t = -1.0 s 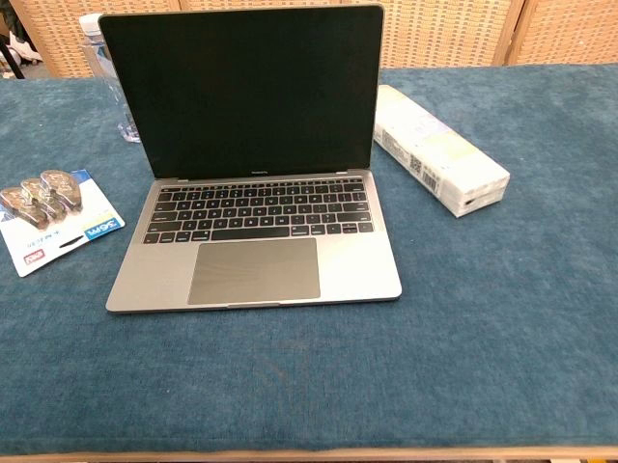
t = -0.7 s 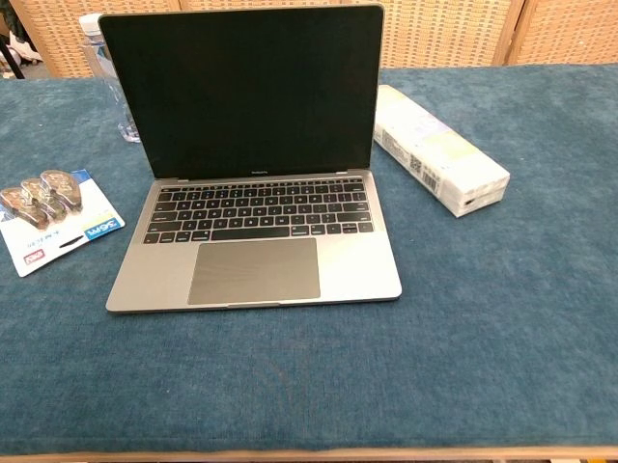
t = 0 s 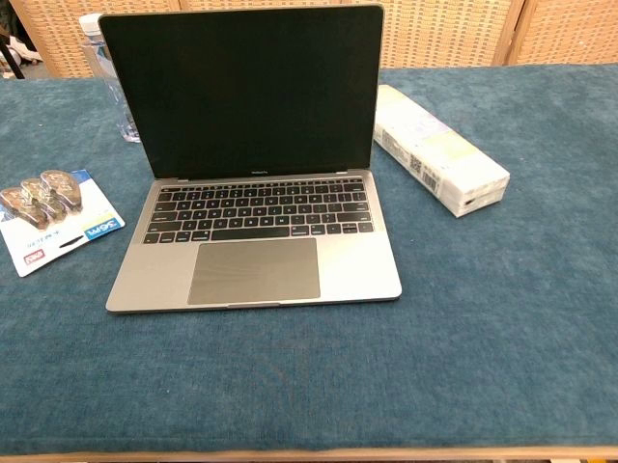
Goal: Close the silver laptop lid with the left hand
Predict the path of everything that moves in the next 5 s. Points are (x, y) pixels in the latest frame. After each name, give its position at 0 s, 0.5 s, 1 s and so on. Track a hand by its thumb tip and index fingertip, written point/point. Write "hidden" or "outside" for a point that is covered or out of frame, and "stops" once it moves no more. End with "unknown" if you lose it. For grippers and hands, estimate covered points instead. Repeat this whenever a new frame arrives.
silver laptop: (251, 159) (251, 159) (251, 159) (251, 160) (250, 163) (247, 180) (249, 216) (251, 241) stops
five-fingered robot hand: outside outside outside (249, 0)/(190, 24) (263, 2)/(201, 35) (271, 25)/(206, 71) (270, 94)/(206, 140) (270, 157)/(206, 201) (274, 183)/(210, 223) (272, 175)/(218, 215) (185, 124)/(136, 163)

